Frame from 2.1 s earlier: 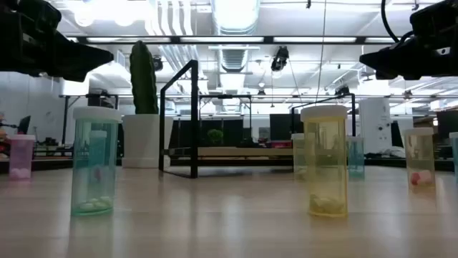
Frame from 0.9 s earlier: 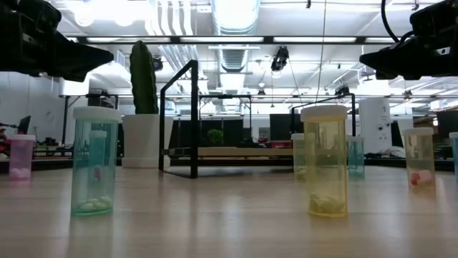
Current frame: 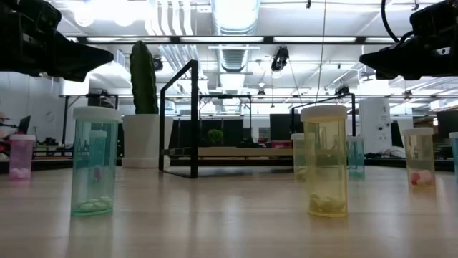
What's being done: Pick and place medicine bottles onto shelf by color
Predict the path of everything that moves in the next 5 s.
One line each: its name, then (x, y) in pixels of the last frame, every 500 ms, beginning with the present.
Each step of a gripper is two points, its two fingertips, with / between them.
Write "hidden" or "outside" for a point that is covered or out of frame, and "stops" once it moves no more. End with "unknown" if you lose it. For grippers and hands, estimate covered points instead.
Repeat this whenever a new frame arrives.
robot's left gripper: (112, 62)/(110, 61) (112, 63)/(110, 61) (112, 62)/(110, 61) outside outside outside (115, 1)/outside (116, 1)/outside (116, 3)/outside stops
robot's right gripper: (359, 75)/(359, 75) (359, 75)/(359, 75) (359, 75)/(359, 75) (358, 46)/(358, 46) (359, 27)/(359, 27) (354, 23)/(354, 23) (340, 17)/(340, 17) (340, 25)/(336, 32) (326, 44)/(319, 54) (323, 51)/(314, 63) (311, 100)/(303, 109)

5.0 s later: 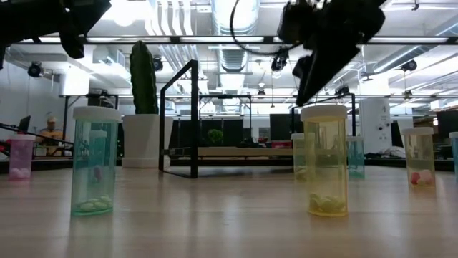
pale yellow-green pill bottle: (302, 156) (300, 156) (300, 156) (300, 156) (299, 149) (295, 102) (296, 105) (299, 120) (301, 135) stops
robot's left gripper: (116, 6)/(115, 2) (116, 6)/(115, 2) (116, 6)/(115, 2) (116, 6)/(115, 2) (116, 6)/(115, 2) (116, 6)/(115, 2) (116, 6)/(115, 2) (116, 6)/(115, 2) (116, 6)/(115, 2) (115, 5)/(114, 0) outside
robot's right gripper: (311, 100)/(303, 109) (310, 133)/(301, 136) (304, 143)/(296, 145) (303, 142)/(298, 144) (303, 133)/(298, 135) (294, 82)/(293, 86) (296, 98)/(299, 100) (298, 122)/(301, 123) (298, 128)/(303, 129) (292, 84)/(296, 89) (294, 12)/(292, 20)

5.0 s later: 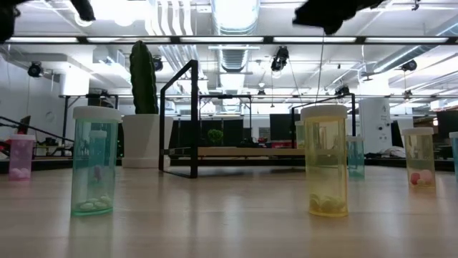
blue bottle with red pills: (97, 157) (97, 157) (97, 157) (97, 157) (97, 157) (97, 157) (97, 157) (97, 157) (93, 153) (81, 139) hidden
robot's left gripper: outside outside outside (99, 41)/(104, 35) (86, 68)/(99, 54) (92, 110)/(112, 100) (90, 130)/(110, 123) (91, 142)/(111, 137) (93, 142)/(102, 140) (82, 65)/(83, 49) outside
robot's right gripper: (294, 12)/(292, 20) outside outside outside outside outside stops

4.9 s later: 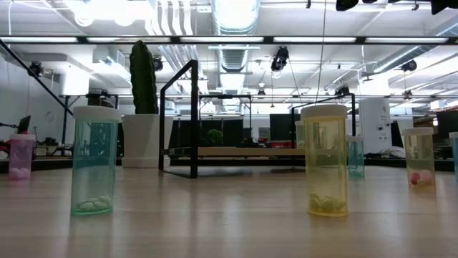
blue bottle with red pills: hidden (232, 28) (225, 93) (226, 122) (220, 133) stops
robot's left gripper: outside (228, 34)/(233, 26) (220, 106)/(225, 104) (223, 112)/(229, 111) (216, 125)/(222, 124) (215, 125)/(222, 125) (216, 126)/(224, 124) (217, 122)/(224, 120) (219, 86)/(226, 81) outside outside
robot's right gripper: outside outside outside outside outside outside outside outside outside (321, 8)/(315, 19) (324, 3)/(317, 19)

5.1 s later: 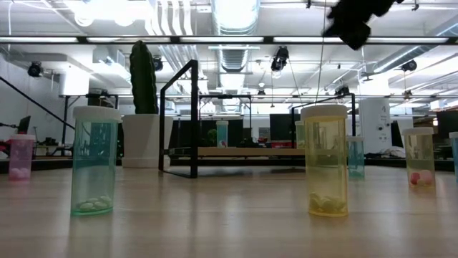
blue pill bottle: (355, 158) (355, 158) (355, 158) (355, 158) (354, 156) (323, 141) (261, 122) (238, 122) (234, 128) (231, 132) (230, 133)
robot's right gripper: (328, 25)/(325, 39) (354, 83)/(362, 92) (354, 118)/(368, 121) (354, 140)/(366, 139) (357, 145)/(363, 145) (318, 112)/(324, 115) (259, 109)/(263, 111) (239, 113)/(244, 115) (237, 120)/(242, 122) (237, 126)/(243, 127) (238, 124)/(246, 125)

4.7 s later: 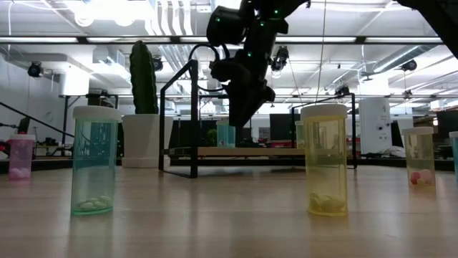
robot's left gripper: outside outside outside outside outside outside (61, 49)/(66, 44) (31, 93)/(46, 89) (14, 105)/(32, 106) (11, 136)/(30, 139) (13, 144)/(26, 146)
robot's right gripper: (235, 125)/(242, 127) (240, 119)/(247, 120) (243, 80)/(245, 83) (251, 41)/(251, 42) (261, 55)/(261, 56) (274, 14)/(273, 16) outside outside outside stops

